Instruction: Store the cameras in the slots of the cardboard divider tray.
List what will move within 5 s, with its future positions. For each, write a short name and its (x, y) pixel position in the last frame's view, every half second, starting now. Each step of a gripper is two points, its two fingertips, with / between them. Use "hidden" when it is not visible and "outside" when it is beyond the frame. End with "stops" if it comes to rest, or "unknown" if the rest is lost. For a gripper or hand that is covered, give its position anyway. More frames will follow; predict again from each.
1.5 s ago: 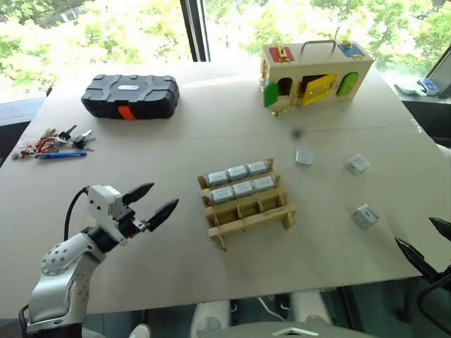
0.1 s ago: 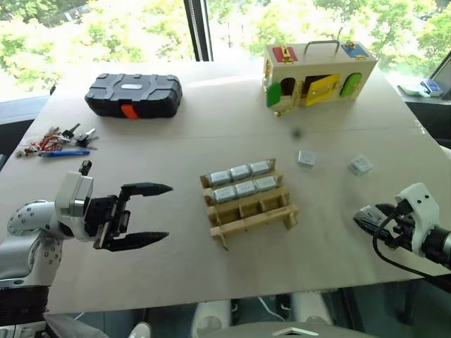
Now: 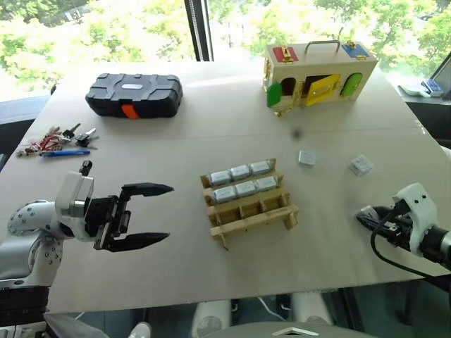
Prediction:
small silver camera: (369, 216) (314, 214) (258, 212) (228, 211) stops
small silver camera: (361, 165) (360, 165) (359, 164) (358, 164) (358, 164) hidden (358, 164) (358, 164) (357, 162) (280, 148) (260, 143)
left gripper: (174, 189)/(170, 234) (167, 196)/(167, 238) (161, 202)/(164, 242) (157, 204)/(163, 243) (159, 201)/(166, 240) (170, 194)/(177, 232) (179, 189)/(184, 227) (178, 182)/(181, 221) (187, 155)/(196, 181) (244, 136)/(250, 141) (255, 134)/(261, 136)
right gripper: (355, 216)/(369, 208) (302, 218)/(310, 206) (249, 220)/(252, 203) (222, 222)/(219, 201) (231, 228)/(222, 198) (278, 181)/(294, 153) (333, 164)/(356, 151) (345, 164)/(366, 155) (344, 163)/(362, 151) (269, 157)/(277, 131) (251, 158)/(259, 122)

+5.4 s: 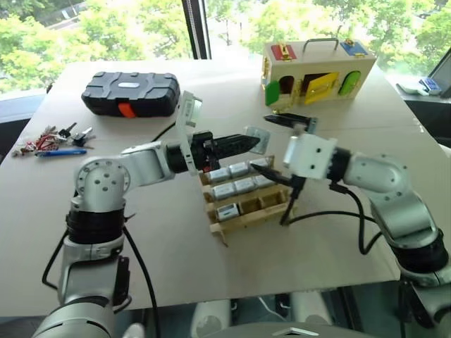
small silver camera: (227, 213) (229, 212) (230, 212) (230, 212) (226, 210) (222, 207) (218, 206) stops
small silver camera: (256, 140) (242, 183) (238, 190) (254, 199) (249, 200) (245, 201) (242, 202) stops
small silver camera: hidden (307, 157) (307, 157) (307, 157) (307, 157) (307, 157) (305, 157) (306, 157) (310, 156) (268, 139) (241, 150)
left gripper: (255, 137)/(260, 140) (239, 176)/(244, 189) (235, 185)/(240, 196) (250, 192)/(254, 205) (247, 192)/(251, 206) (248, 180)/(255, 204) (208, 159)/(220, 186) (173, 157)/(187, 185) (171, 158)/(189, 185) (212, 146)/(230, 153) (242, 145)/(249, 147)
right gripper: (250, 164)/(263, 117) (319, 200)/(331, 157) (302, 213)/(314, 170) (303, 216)/(316, 174) (313, 217)/(324, 174) (316, 211)/(327, 168) (298, 178)/(318, 151) (294, 158)/(312, 145) (302, 156)/(314, 146) (265, 153)/(271, 127) (237, 163)/(237, 137)

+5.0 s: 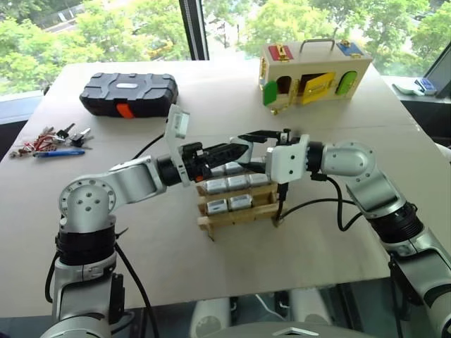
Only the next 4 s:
small silver camera: (241, 150) (245, 144) (250, 141) (252, 156) (261, 172) (266, 188) (265, 194) stops
left gripper: (242, 145)/(249, 147) (245, 138)/(254, 142) (248, 133)/(258, 140) (249, 149)/(258, 159) (258, 165)/(266, 177) (266, 180)/(271, 195) (263, 173)/(268, 189) (255, 138)/(266, 161) (228, 99)/(246, 119)
right gripper: (237, 163)/(237, 137) (278, 163)/(289, 129) (313, 162)/(332, 124) (325, 181)/(340, 140) (322, 195)/(332, 152) (317, 201)/(325, 157) (317, 202)/(327, 160) (317, 201)/(331, 161) (321, 191)/(341, 156)

